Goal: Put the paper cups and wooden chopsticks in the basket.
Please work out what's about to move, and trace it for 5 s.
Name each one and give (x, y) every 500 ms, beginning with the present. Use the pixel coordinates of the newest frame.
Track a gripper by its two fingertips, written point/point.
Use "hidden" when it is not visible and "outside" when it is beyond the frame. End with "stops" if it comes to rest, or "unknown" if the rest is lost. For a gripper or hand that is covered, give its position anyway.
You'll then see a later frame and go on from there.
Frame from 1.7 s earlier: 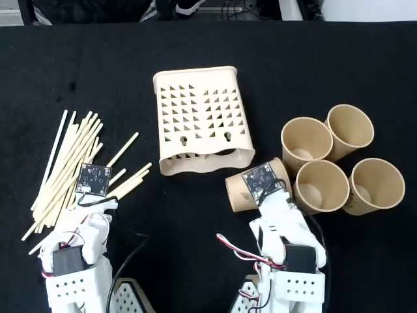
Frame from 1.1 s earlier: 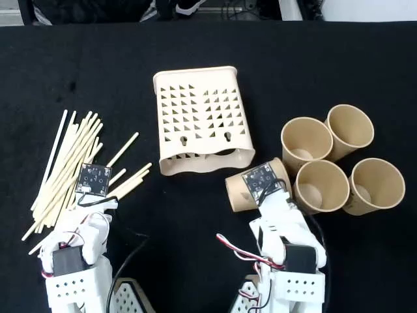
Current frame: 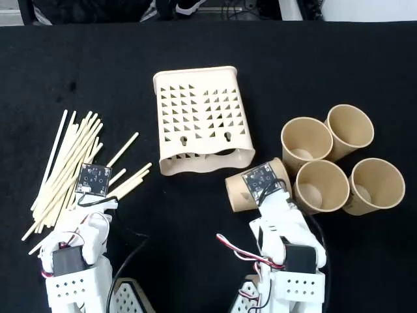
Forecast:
beige plastic basket: (203, 120) (203, 120) (203, 120) (203, 120) (203, 118) (207, 118) (207, 123) (198, 124) (186, 121) stops
left gripper: (93, 202)/(101, 203) (97, 199)/(105, 201) (103, 194)/(113, 197) (131, 169)/(150, 172) (150, 153)/(174, 156) (158, 151)/(174, 154) (152, 139)/(162, 141) (140, 117)/(149, 118) (129, 95)/(139, 94) (104, 118)/(121, 115) (80, 140)/(103, 137)
right gripper: (271, 206)/(279, 203) (271, 206)/(279, 203) (270, 206)/(278, 203) (270, 206)/(278, 203) (270, 206)/(278, 203) (270, 206)/(278, 203) (270, 206)/(278, 203) (270, 206)/(278, 203) (270, 206)/(278, 203) (273, 206)/(286, 200) (276, 207)/(295, 197)

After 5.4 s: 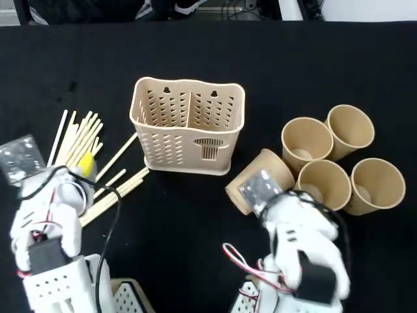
brown paper cup: (322, 187) (320, 188) (319, 188) (320, 187) (322, 186) (319, 174) (311, 145) (233, 93) (227, 103) (219, 112) (213, 115)
brown paper cup: (374, 186) (374, 186) hidden hidden hidden (376, 173) (387, 146) (297, 87) (289, 96) (269, 120) (258, 132)
brown paper cup: (261, 181) (261, 181) (261, 181) (261, 181) (261, 181) (261, 181) (261, 181) (261, 181) (261, 181) (265, 188) (266, 188)
left gripper: (60, 158)/(89, 154) (76, 181)/(105, 182) (80, 189)/(109, 191) stops
right gripper: (279, 207)/(302, 195) (321, 191)/(361, 180) (339, 179)/(379, 176) (340, 178)/(370, 178) (343, 179)/(361, 178) (346, 170)/(355, 169) (347, 147)/(356, 145) (264, 96)/(274, 95) (256, 106)/(266, 104) (254, 115)/(278, 108) (278, 127)/(312, 115)

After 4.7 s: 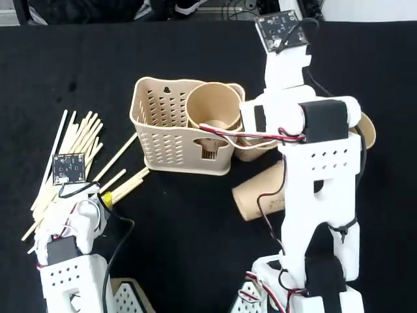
brown paper cup: hidden (308, 150) (309, 151) (313, 149) (329, 131) (288, 98) (223, 93) (219, 95) (219, 102) stops
brown paper cup: (349, 138) hidden hidden (358, 140) (381, 127) (341, 89) (273, 77) (269, 82) (269, 96) (261, 124) (260, 124)
right gripper: (253, 118)/(287, 108) (294, 134)/(330, 120) (312, 143)/(335, 133) (331, 149)/(343, 141) (353, 132)/(362, 127) (316, 100)/(326, 95) (251, 92)/(261, 87) (247, 101)/(257, 96) (248, 108)/(258, 103) (248, 110)/(257, 105) (246, 105)/(255, 101)

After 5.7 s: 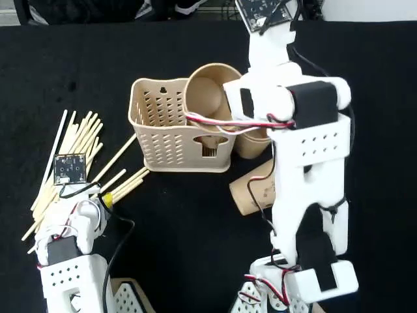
brown paper cup: (258, 130) (258, 130) (258, 130) (258, 130) (258, 130) (258, 130) (258, 130) (258, 130) (258, 130) (257, 122) (244, 99)
brown paper cup: (216, 97) (225, 106) (227, 103) (212, 100) (210, 102) (212, 105) (212, 106) (212, 106) (212, 106) (204, 104) (204, 104)
brown paper cup: (259, 124) (259, 124) (259, 124) (259, 124) (259, 124) (259, 124) (259, 124) (259, 124) (259, 124) (258, 116) (247, 96)
right gripper: (242, 98)/(251, 95) (252, 108)/(260, 104) (250, 106)/(259, 102) (236, 104)/(245, 100) (236, 100)/(258, 95) (272, 104)/(301, 101) (277, 118)/(304, 118) (272, 119)/(302, 117) (272, 123)/(285, 122) (274, 115)/(283, 114) (272, 101)/(281, 98)

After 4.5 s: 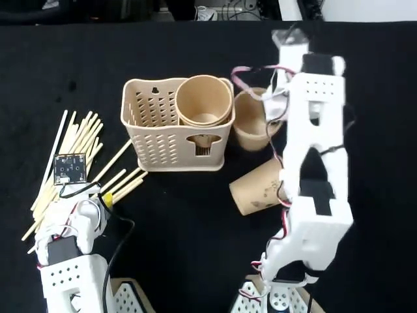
brown paper cup: (257, 122) (244, 99) (211, 99) (207, 102) (201, 96) (202, 102) stops
brown paper cup: (258, 116) (247, 96) (215, 99) (209, 102) (202, 92) (202, 96) stops
brown paper cup: (265, 186) (265, 186) (265, 186) (265, 186) (265, 186) (265, 186) (265, 186) (263, 187) (256, 190) stops
right gripper: (274, 115)/(283, 114) (272, 101)/(281, 98) (239, 99)/(248, 96) (233, 101)/(242, 98) (226, 94)/(236, 91) (231, 99)/(256, 90) (285, 132)/(311, 119) (284, 164)/(308, 147) (282, 173)/(302, 158) (284, 173)/(304, 158) (278, 177)/(300, 161)

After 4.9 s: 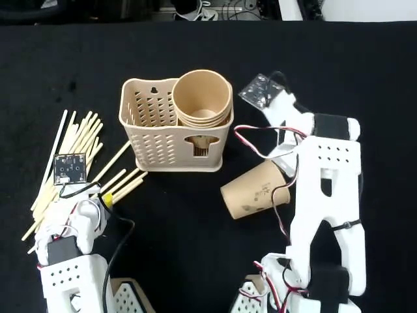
brown paper cup: (256, 190) (248, 196) (244, 198) (244, 198) (244, 198) (245, 198) (267, 165) (274, 160) (287, 151) (289, 114) (253, 69)
right gripper: (280, 176)/(302, 159) (273, 183)/(293, 169) (278, 180)/(298, 167) (268, 188)/(292, 173) (262, 194)/(279, 182) (266, 187)/(276, 180) (280, 150)/(288, 143) (272, 161)/(289, 148) (279, 157)/(291, 148) (275, 130)/(276, 128) (240, 93)/(230, 97)

